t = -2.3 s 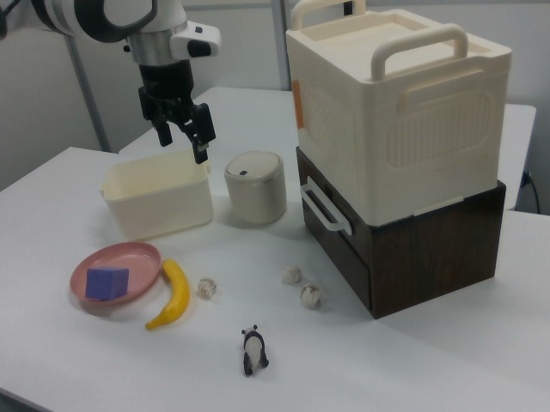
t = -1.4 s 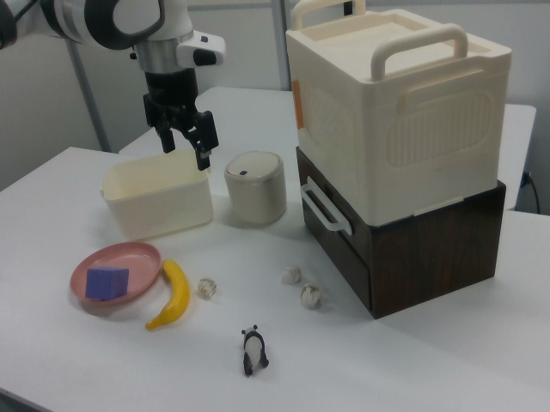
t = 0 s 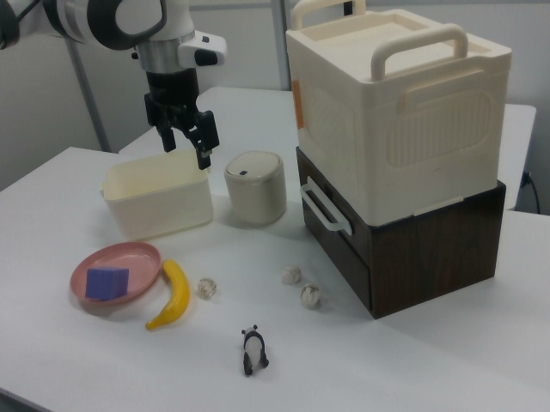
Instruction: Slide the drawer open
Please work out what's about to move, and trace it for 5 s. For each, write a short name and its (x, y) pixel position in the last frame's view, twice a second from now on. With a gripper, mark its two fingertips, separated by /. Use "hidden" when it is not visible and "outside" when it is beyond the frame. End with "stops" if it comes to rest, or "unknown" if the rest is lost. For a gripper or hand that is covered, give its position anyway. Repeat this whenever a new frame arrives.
gripper: (205, 167)/(173, 151) (205, 167)/(173, 152) (205, 167)/(173, 152) (205, 167)/(174, 152) (211, 166)/(177, 151) (263, 196)/(225, 195) (278, 203)/(236, 210) (309, 204)/(267, 222) (322, 215)/(282, 235) stops

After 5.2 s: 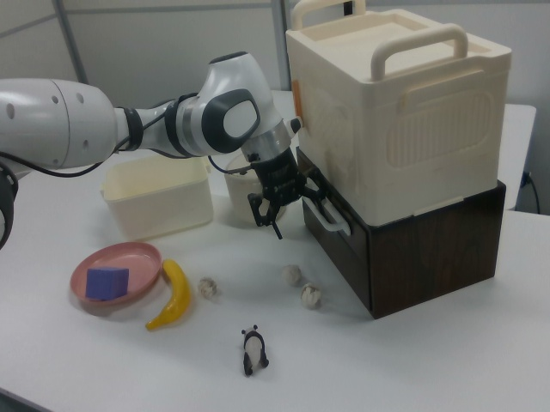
wooden drawer with white handle: (369, 208) (349, 213) (330, 218) (317, 222) stops
gripper: (322, 218)/(282, 237) (306, 225)/(265, 241) (287, 229)/(244, 241) (260, 227)/(216, 236) (248, 209)/(202, 216) (239, 187)/(195, 183) (237, 162)/(200, 151) (225, 161)/(190, 148) (223, 161)/(189, 146) (222, 163)/(188, 148) (227, 171)/(193, 156)

